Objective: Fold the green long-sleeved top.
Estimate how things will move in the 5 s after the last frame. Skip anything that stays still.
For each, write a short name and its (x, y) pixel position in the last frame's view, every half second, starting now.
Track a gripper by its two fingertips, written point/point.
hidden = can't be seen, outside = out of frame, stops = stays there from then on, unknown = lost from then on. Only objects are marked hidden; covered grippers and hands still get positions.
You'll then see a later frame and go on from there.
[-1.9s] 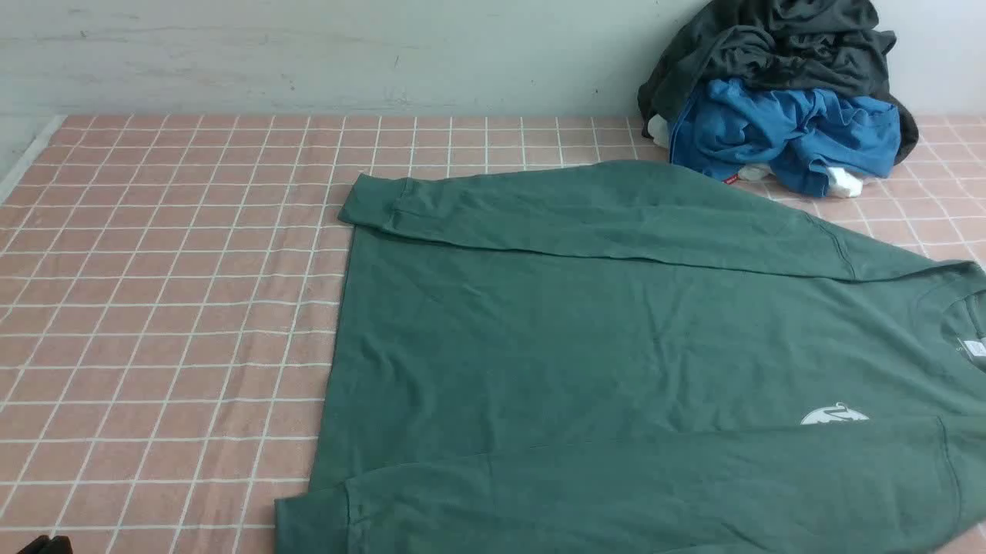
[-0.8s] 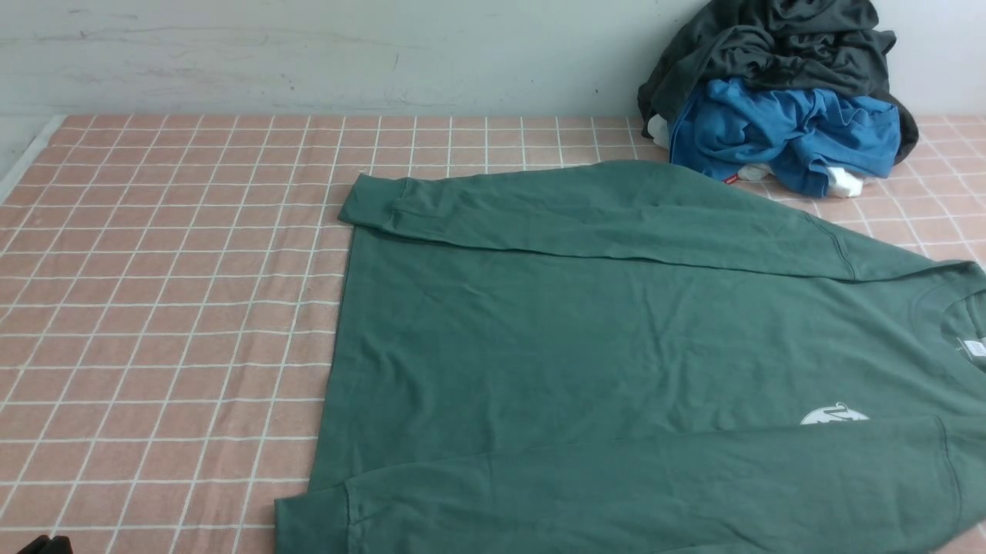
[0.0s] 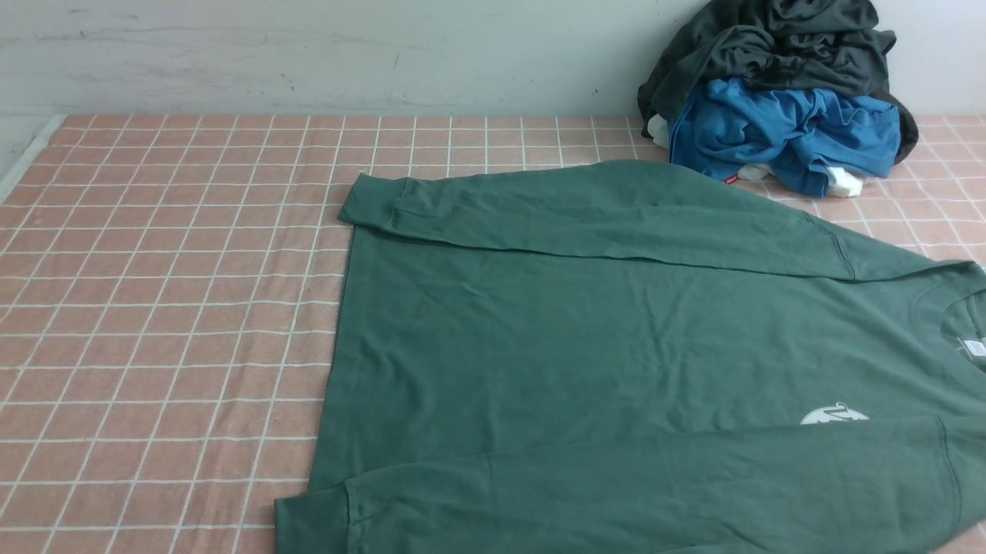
robot's left gripper: outside outside (228, 442)/(234, 442) (263, 498)/(309, 505) (288, 502)/(299, 503) (317, 385)/(318, 385) (336, 237)/(336, 237) (346, 240)/(346, 240) (319, 192)/(356, 197) (349, 210)/(355, 211) (332, 184)/(333, 184)
robot's right gripper: outside outside (976, 497)/(977, 497) (855, 461)/(856, 460) (851, 456)/(852, 456) (851, 455)/(852, 455) (854, 454)/(855, 454) (854, 454)/(855, 453) (853, 447)/(853, 447) stops

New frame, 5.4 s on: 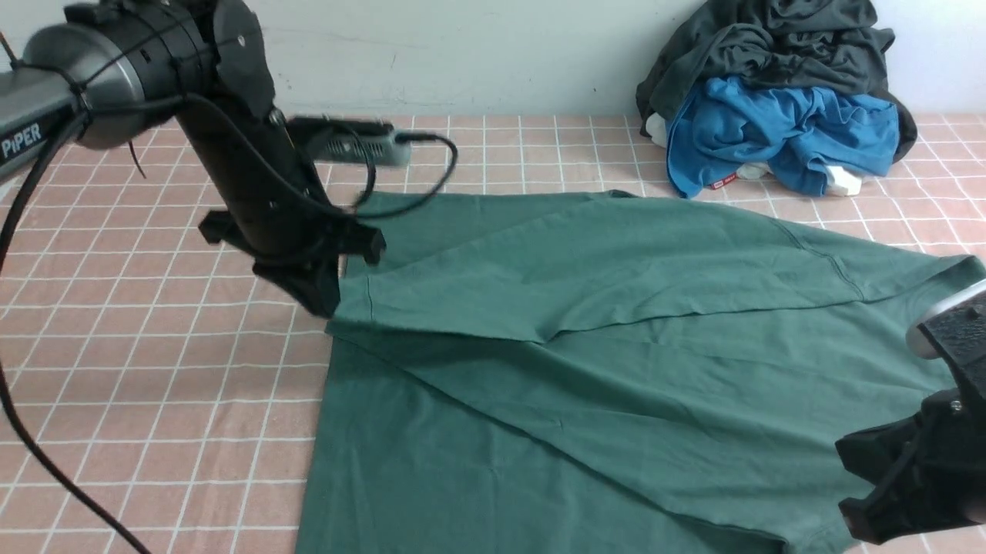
green long-sleeved top: (632, 382) (632, 383) (632, 383) (632, 383) (633, 381) (641, 371) (641, 371) (641, 371) (641, 371) (636, 345) (630, 312)
robot's left gripper: (323, 294)/(324, 294) (261, 378)/(285, 387) (280, 519)/outside outside (329, 537)/(329, 539) (282, 484)/(283, 486) (286, 486)/(286, 488) (283, 490)/(284, 492) (287, 493)/(288, 495) (278, 503)/(279, 505) (310, 241)/(312, 242)
robot's right gripper: (854, 452)/(854, 452) (849, 444)/(849, 444) (844, 449)/(845, 449) (838, 457)/(839, 457) (865, 448)/(866, 447) (919, 534)/(936, 481) (907, 516)/(917, 491) (936, 503)/(937, 501) (892, 533)/(908, 501) (942, 470)/(942, 469) (920, 289)/(921, 288)

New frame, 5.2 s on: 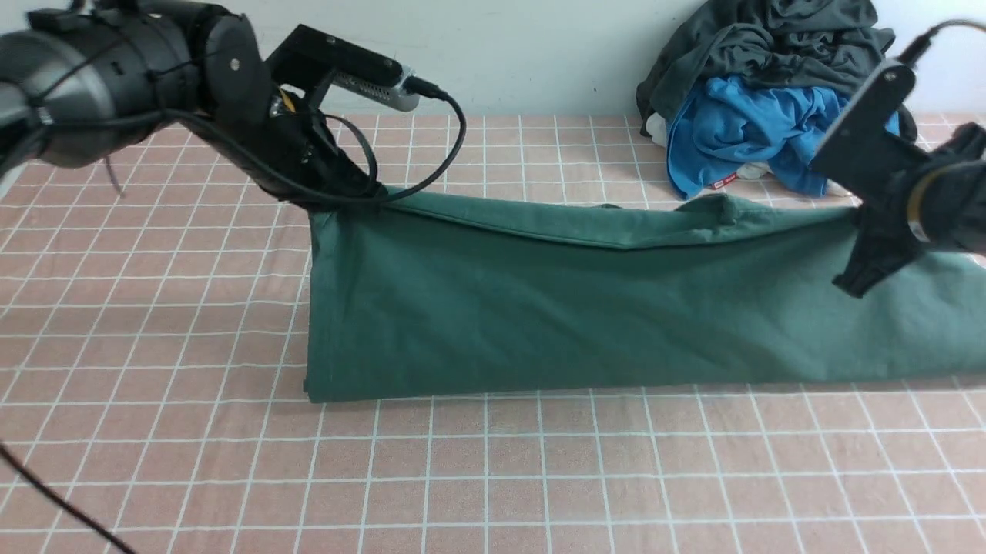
green long-sleeved top: (627, 299) (629, 296) (631, 293) (632, 292) (632, 290) (632, 289) (632, 289) (634, 289) (670, 290) (659, 286) (584, 299)
robot's left gripper: (335, 198)/(337, 199) (358, 196)/(368, 200) (342, 157)/(375, 165) (445, 226)/(446, 226) (437, 258)/(437, 258) (387, 214)/(387, 214) (344, 79)/(344, 79) (219, 294)/(219, 294) (155, 445)/(156, 445) (171, 414)/(171, 414) (173, 414)/(173, 414)
robot's right gripper: (872, 214)/(872, 213) (809, 224)/(813, 219) (762, 219)/(769, 214) (644, 251)/(644, 251) (648, 167)/(658, 164) (952, 278)/(971, 278) (973, 312)/outside (964, 324)/(976, 327) outside (772, 149)/(775, 148) (454, 253)/(457, 252)

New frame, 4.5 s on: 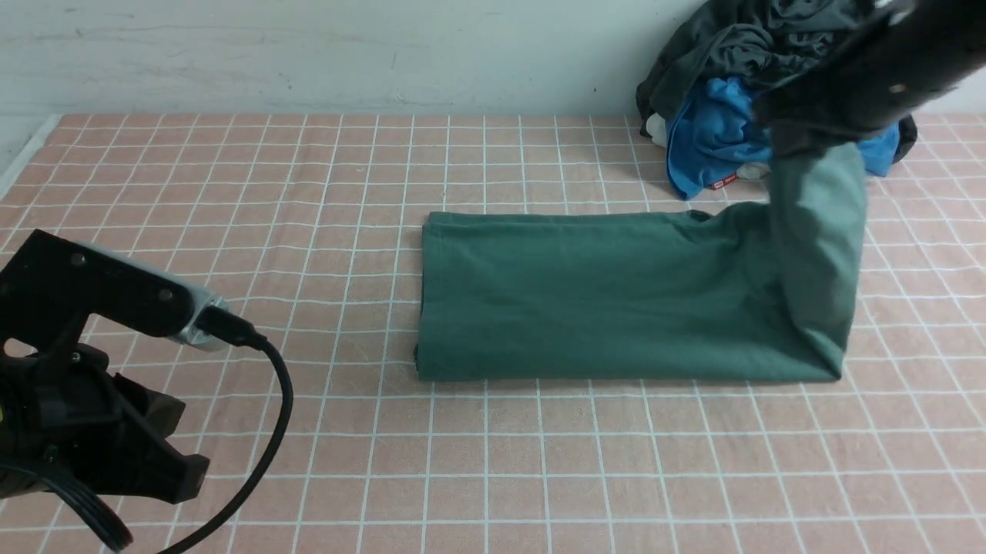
green long-sleeved top: (659, 286) (584, 299) stops
robot's left gripper: (171, 414)/(171, 414) (173, 414)/(173, 414) (179, 413)/(179, 413) (91, 383)/(91, 383) outside outside (0, 449)/(0, 449) stops
robot's right gripper: (772, 149)/(775, 148) (454, 253)/(457, 252) (419, 255)/(448, 239) (416, 326)/(419, 324) (545, 150)/(545, 149) (758, 228)/(758, 228) (779, 455)/(779, 454) (823, 516)/(823, 516) outside outside outside

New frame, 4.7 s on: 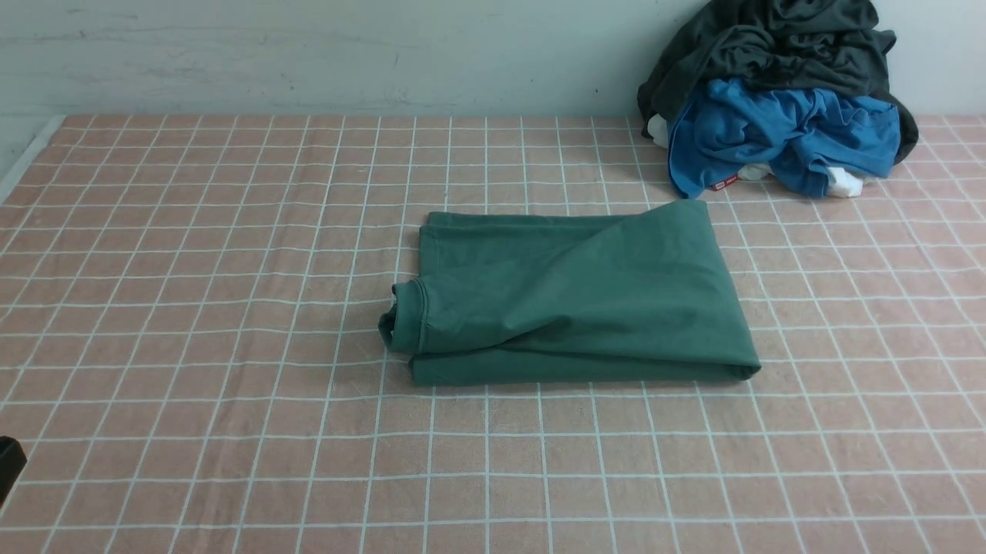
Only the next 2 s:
robot's left gripper: (5, 455)/(5, 455) (12, 460)/(12, 461) outside outside outside

